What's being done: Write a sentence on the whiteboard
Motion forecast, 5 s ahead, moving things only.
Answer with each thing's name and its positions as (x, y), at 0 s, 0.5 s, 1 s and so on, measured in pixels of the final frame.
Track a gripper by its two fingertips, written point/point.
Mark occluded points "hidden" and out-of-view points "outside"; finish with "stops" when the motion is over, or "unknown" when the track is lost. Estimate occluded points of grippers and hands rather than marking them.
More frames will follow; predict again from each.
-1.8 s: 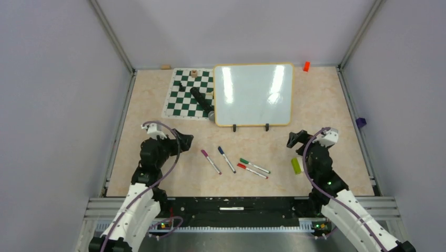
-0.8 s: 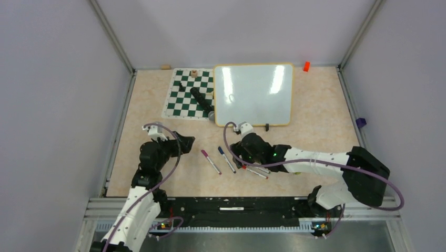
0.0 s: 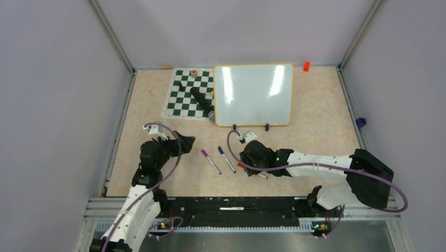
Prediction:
red marker with white barrel: (253, 171) (252, 172) (249, 169) (241, 162) (235, 163) (231, 161) (232, 149) (232, 142) (232, 141) (232, 141) (229, 144)
red marker cap: (241, 166) (243, 163) (242, 158) (234, 150) (228, 152) (223, 150) (221, 140) (220, 133) (220, 132) (220, 132) (216, 137)
robot's left gripper: (180, 140)/(193, 137) (181, 140)/(195, 138) (204, 146)/(214, 146) (217, 145)/(224, 144) (225, 148)/(229, 147) (227, 147)/(228, 147) (224, 133)/(224, 133) (224, 128)/(224, 128) (223, 128)/(223, 127) (223, 127)/(223, 127) (219, 131)/(219, 131)
robot's right gripper: (245, 169)/(251, 165) (249, 171)/(251, 170) (249, 168)/(250, 167) (238, 158)/(238, 158) (229, 158)/(229, 158) (225, 160)/(231, 155) (234, 151)/(239, 148) (227, 144)/(230, 142) (229, 139)/(230, 138) (227, 138)/(229, 137) (229, 142)/(230, 142)

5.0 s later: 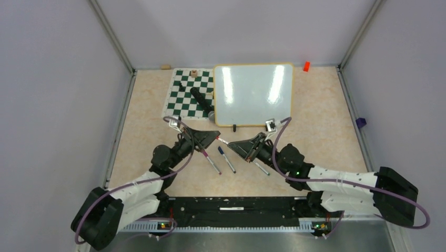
red marker with white barrel: (229, 144) (244, 150) (249, 152) (251, 154) (254, 152) (262, 153) (267, 153) (267, 148) (271, 139) (273, 130) (274, 127)
red marker cap: (216, 137) (198, 140) (192, 148) (192, 159) (195, 151) hidden hidden (197, 148) stops
robot's left gripper: (218, 131)/(218, 131) (194, 130)/(195, 129) (195, 151)/(195, 150) (193, 158)/(194, 157) (187, 159)/(193, 154) (186, 153)/(197, 147) (194, 143)/(206, 140) (199, 135)/(209, 134) (202, 128)/(212, 128) (200, 122)/(212, 123) (199, 113)/(211, 112)
robot's right gripper: (229, 142)/(230, 142) (247, 149)/(248, 149) (247, 152)/(248, 152) (247, 152)/(248, 151) (248, 149)/(249, 149) (254, 153)/(255, 153) (260, 149)/(261, 149) (263, 146)/(264, 146) (263, 133)/(265, 133) (266, 124)/(267, 124) (268, 121)/(269, 121)

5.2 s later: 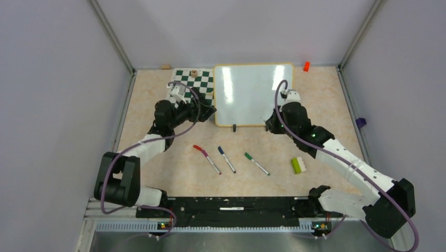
yellow-framed whiteboard: (253, 95) (253, 95) (253, 95) (253, 95) (253, 95) (253, 95) (254, 95) (254, 95) (252, 98) (252, 108) (254, 111)
red marker with white barrel: (274, 126) (276, 128) (280, 123) (278, 110) (281, 100) (284, 100) (286, 101) (288, 102) (289, 102) stops
robot's left gripper: (204, 108)/(215, 109) (208, 104)/(218, 108) (210, 104)/(216, 107) (207, 102)/(212, 103) (210, 98)/(216, 100) (221, 102)/(226, 104) (224, 107)/(225, 107) (226, 107)/(226, 107) (225, 113)/(225, 113) (224, 122)/(224, 122) (224, 124)/(224, 124)
robot's right gripper: (268, 122)/(269, 122) (268, 125)/(270, 125) (276, 119)/(277, 119) (273, 108)/(275, 108) (277, 97)/(279, 97) (280, 96)/(281, 96) (282, 98)/(283, 98) (283, 97)/(285, 98) (285, 97)/(286, 98) (285, 101)/(286, 101) (285, 102)/(287, 102)

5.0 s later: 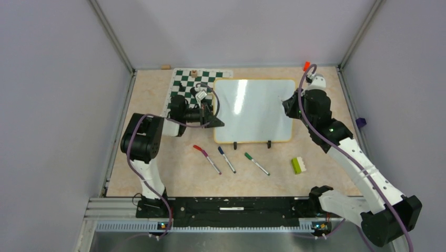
red marker with white barrel: (289, 105) (289, 105) (289, 104) (281, 99) (263, 93) (262, 93) (278, 102) (279, 111) (278, 110) (268, 106) (262, 104)
robot's left gripper: (224, 124)/(224, 124) (221, 125)/(225, 129) (216, 120)/(224, 126) (204, 120)/(212, 124) (199, 119)/(208, 124) (198, 119)/(207, 124) (205, 118)/(210, 121) (206, 118)/(216, 124) (210, 119)/(217, 123) (215, 119)/(219, 124) (217, 120)/(218, 123)
robot's right gripper: (285, 102)/(287, 102) (285, 101)/(287, 102) (286, 101)/(287, 102) (281, 97)/(282, 98) (262, 91)/(263, 91) (260, 92)/(261, 92) (279, 101)/(280, 101) (273, 107)/(274, 107) (272, 106)/(273, 105) (268, 104)/(269, 104) (263, 102)/(264, 102)

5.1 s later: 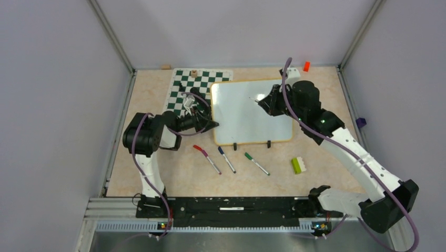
red marker with white barrel: (261, 104) (254, 104) (241, 103) (240, 101) hidden hidden hidden hidden hidden hidden hidden
robot's right gripper: (260, 102)/(261, 102) (251, 102)/(252, 102) (237, 101)/(238, 100) (236, 98)/(237, 98) (228, 94)/(229, 93) (224, 93)/(225, 92) (224, 93)/(226, 93) (225, 91)/(226, 91) (224, 92)/(225, 91) (222, 92)/(224, 92) (220, 95)/(222, 95)

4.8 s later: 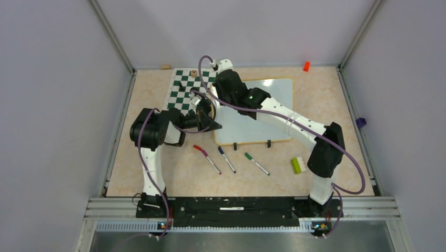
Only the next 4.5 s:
robot's right gripper: (220, 95)/(222, 94) (220, 99)/(222, 98) (224, 100)/(225, 99) (226, 99)/(227, 99) (229, 96)/(230, 95) (230, 96)/(231, 96) stops

